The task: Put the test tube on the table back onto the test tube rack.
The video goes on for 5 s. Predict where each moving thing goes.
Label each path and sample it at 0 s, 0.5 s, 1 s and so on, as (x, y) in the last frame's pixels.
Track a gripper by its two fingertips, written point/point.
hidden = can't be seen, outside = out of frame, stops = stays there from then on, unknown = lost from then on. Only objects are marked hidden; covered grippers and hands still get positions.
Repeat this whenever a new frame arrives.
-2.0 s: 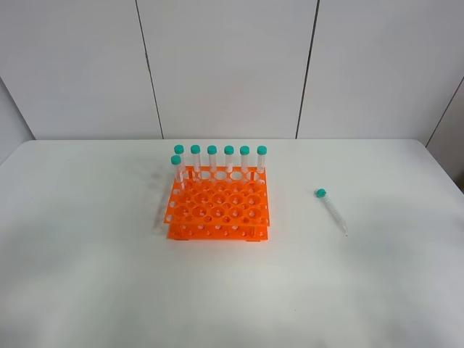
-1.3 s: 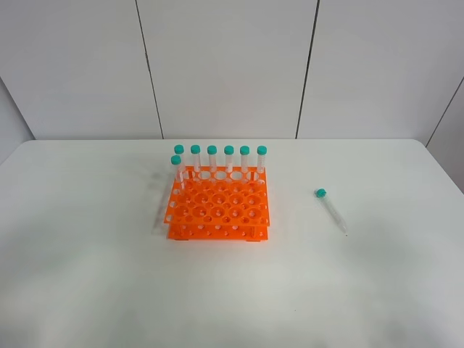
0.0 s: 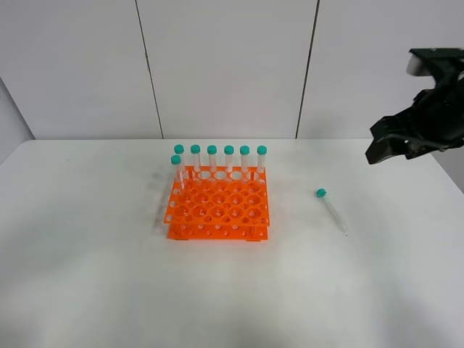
clear test tube with green cap: (332, 210) (332, 210) (332, 210) (332, 210) (332, 210) (332, 210) (332, 210) (332, 210) (334, 210) (335, 203) (344, 145)
right gripper: (369, 161)/(374, 159) (335, 200)/(360, 194) (324, 217)/(352, 212) (322, 220)/(350, 215) (323, 220)/(352, 215) (324, 221)/(353, 216) (326, 222)/(354, 217) (328, 224)/(351, 220) (335, 224)/(345, 221) (336, 218)/(346, 215) (344, 162)/(354, 160)

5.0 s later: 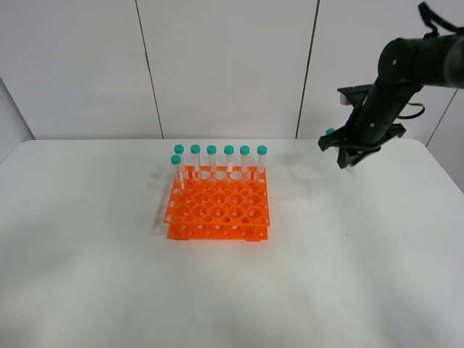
clear test tube with green cap: (341, 151) (372, 83) (411, 89) (358, 172) (328, 204) (329, 196) (331, 187) stops
left gripper: outside outside outside outside outside outside outside (109, 201)/(100, 131) (196, 197)/(173, 129) (302, 191)/(260, 123) (364, 178)/(310, 116)
right gripper: (341, 167)/(352, 165) (370, 104)/(378, 101) (396, 122)/(403, 112) (351, 201)/(366, 188) (323, 238)/(339, 219) (322, 230)/(338, 211) (323, 222)/(341, 203) stops

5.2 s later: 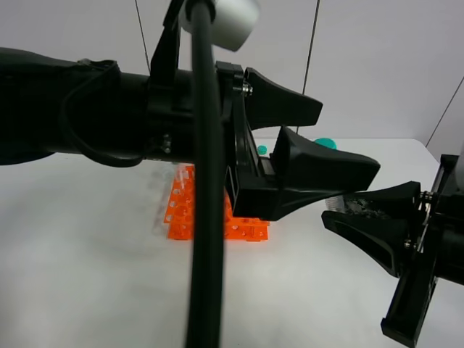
clear test tube with green cap: (332, 186) (334, 181) (334, 175) (328, 173) (313, 178) (321, 169) (315, 163) (304, 155) stops
left gripper: (375, 174)/(320, 114) (374, 173)/(320, 114) (360, 157)/(331, 123) (347, 149)/(334, 132) (336, 157)/(323, 139) (342, 144)/(328, 127) (335, 138)/(321, 123) (323, 131)/(309, 117) stops
right gripper: (323, 220)/(341, 201) (324, 215)/(343, 197) (325, 211)/(342, 193) (318, 209)/(336, 191) (301, 211)/(319, 195) (293, 231)/(313, 204) (309, 232)/(334, 205) (340, 231)/(371, 210) (382, 225)/(390, 227) outside (422, 262)/(428, 260)

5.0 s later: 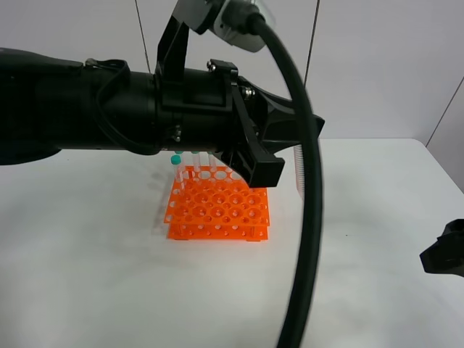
clear test tube with green cap: (304, 155) (305, 156) (307, 157) (307, 158) (307, 159) (309, 160) (308, 160) (285, 154) (249, 145) (215, 136) (204, 151)
left gripper: (321, 128)/(307, 116) (324, 130)/(309, 117) (326, 131)/(311, 118) (326, 131)/(311, 118) (327, 132)/(312, 118) (328, 133)/(313, 119) (327, 133)/(312, 119) (302, 131)/(290, 117) (263, 129)/(254, 114) (226, 127)/(219, 112) (218, 146)/(211, 128)

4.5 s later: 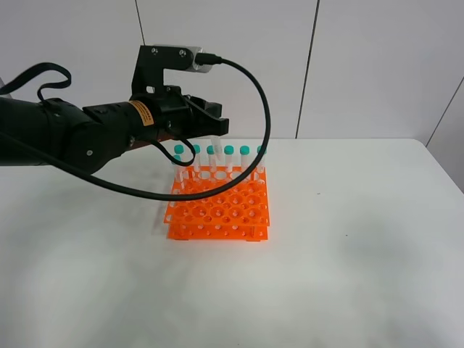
clear test tube with green cap: (215, 136) (205, 150) (196, 161) (195, 161) (196, 161) (196, 163) (194, 167) (194, 167) (194, 168) (194, 171) (194, 174)
left gripper: (226, 126)/(220, 111) (218, 145)/(211, 127) (211, 159)/(204, 140) (211, 158)/(203, 140) (212, 158)/(204, 140) (213, 159)/(204, 142) (211, 163)/(202, 146) (211, 163)/(203, 146) (210, 163)/(202, 148) (211, 165)/(202, 152) (211, 168)/(202, 155)

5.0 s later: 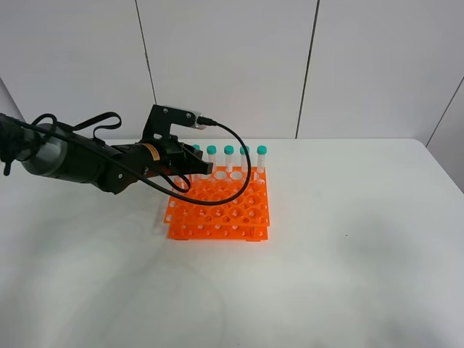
left gripper: (211, 168)/(202, 155) (211, 168)/(202, 155) (210, 169)/(202, 156) (210, 166)/(201, 153) (208, 160)/(200, 148) (161, 132)/(146, 118) (123, 168)/(119, 154) (86, 189)/(84, 167) (50, 207)/(48, 177) (27, 218)/(25, 183) outside

